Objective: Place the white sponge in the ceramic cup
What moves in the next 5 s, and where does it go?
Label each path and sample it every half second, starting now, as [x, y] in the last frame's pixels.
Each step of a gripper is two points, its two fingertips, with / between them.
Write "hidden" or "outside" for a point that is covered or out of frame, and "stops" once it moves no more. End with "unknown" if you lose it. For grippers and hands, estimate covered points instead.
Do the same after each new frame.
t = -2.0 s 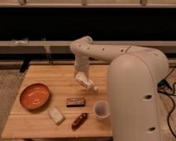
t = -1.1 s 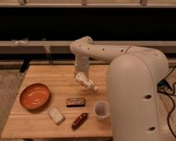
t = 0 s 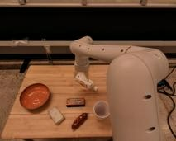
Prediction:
white sponge: [56, 116] [56, 116] [56, 116] [56, 116] [56, 116] [56, 116] [56, 116] [56, 116] [56, 116] [56, 115] [54, 111]
robot's right gripper: [75, 78]/[89, 79] [75, 78]/[89, 79] [72, 79]/[87, 79] [61, 89]/[77, 86] [50, 104]/[66, 97] [46, 112]/[61, 103] [45, 116]/[60, 106] [45, 118]/[59, 108] [46, 118]/[60, 107] [50, 115]/[56, 110] [50, 108]/[53, 106]

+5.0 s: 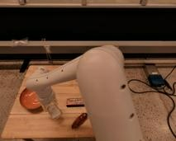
white sponge: [54, 111] [57, 100] [69, 92] [82, 92] [92, 96] [100, 99] [103, 100] [106, 102] [108, 100] stops
robot's right gripper: [50, 108]/[53, 106] [52, 97]/[55, 95] [66, 85]/[70, 84] [80, 84]/[84, 84] [92, 88]/[95, 89] [99, 92]/[104, 93] [96, 91]/[112, 96] [99, 92]/[118, 99] [97, 93]/[116, 99] [94, 93]/[113, 98] [91, 86]/[110, 91]

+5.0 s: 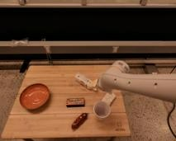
white sponge: [108, 99] [108, 99] [108, 99] [108, 99] [108, 99] [108, 99] [106, 97] [105, 95] [103, 94] [102, 94] [101, 97]
robot's right gripper: [91, 86]/[110, 91] [95, 82]/[113, 88] [101, 87]/[118, 95] [101, 90]/[117, 98] [100, 91]/[116, 99] [105, 95]/[113, 98] [108, 95]/[109, 95] [106, 92]/[107, 93] [105, 90]/[106, 90] [104, 88]/[105, 89] [103, 90]/[104, 91]

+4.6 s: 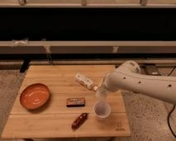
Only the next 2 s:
white sponge: [101, 94] [101, 97] [101, 101] [102, 105] [102, 106]
robot's right gripper: [104, 88]/[105, 89] [102, 92]/[104, 92] [101, 95]/[104, 96] [96, 96]/[111, 100] [95, 96]/[116, 102]

